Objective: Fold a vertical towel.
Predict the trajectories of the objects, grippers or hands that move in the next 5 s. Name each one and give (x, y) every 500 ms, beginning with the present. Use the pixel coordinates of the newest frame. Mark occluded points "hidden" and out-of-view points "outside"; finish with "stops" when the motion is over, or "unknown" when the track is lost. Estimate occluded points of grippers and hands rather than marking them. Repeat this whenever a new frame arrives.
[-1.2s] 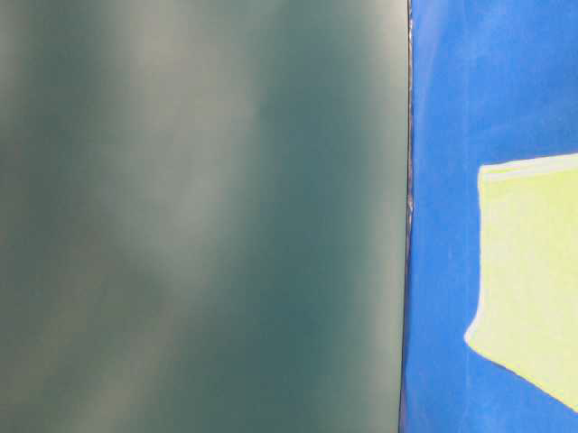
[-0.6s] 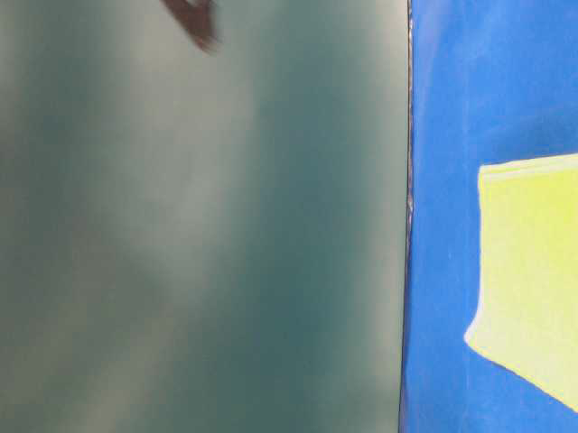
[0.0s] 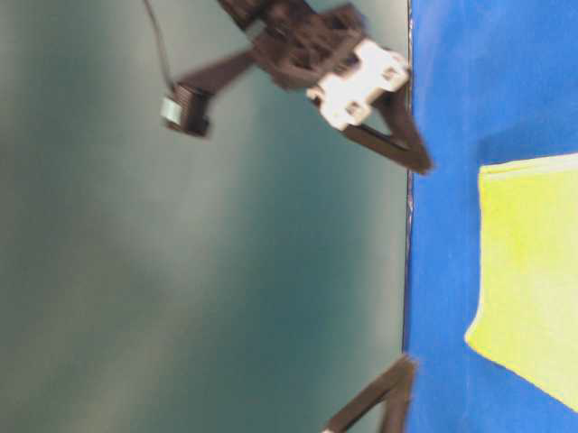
yellow towel: (533, 273) (533, 273) (532, 272) (524, 272) (503, 265) (479, 258) (468, 261) (500, 262) (541, 263) stops
robot's left gripper: (385, 392) (473, 356) (480, 347) (462, 341) (405, 329) (369, 328) (348, 376) (470, 417) (560, 421) (559, 419) outside
robot's right gripper: (391, 150) (458, 176) (469, 168) (461, 168) (401, 160) (360, 164) (334, 141) (439, 124) (515, 127) (526, 130) outside

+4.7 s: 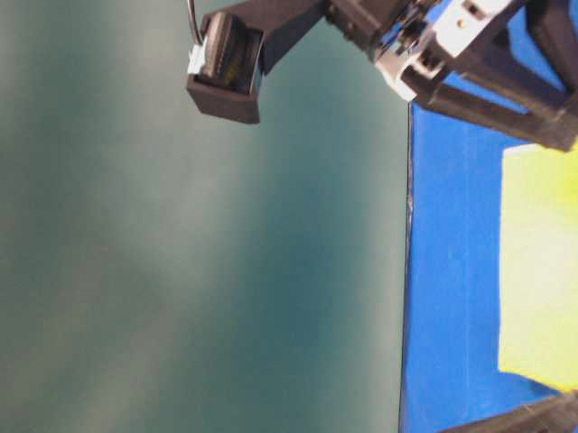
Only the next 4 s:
robot's right gripper: (554, 119) (500, 102) (193, 20) outside outside outside stops

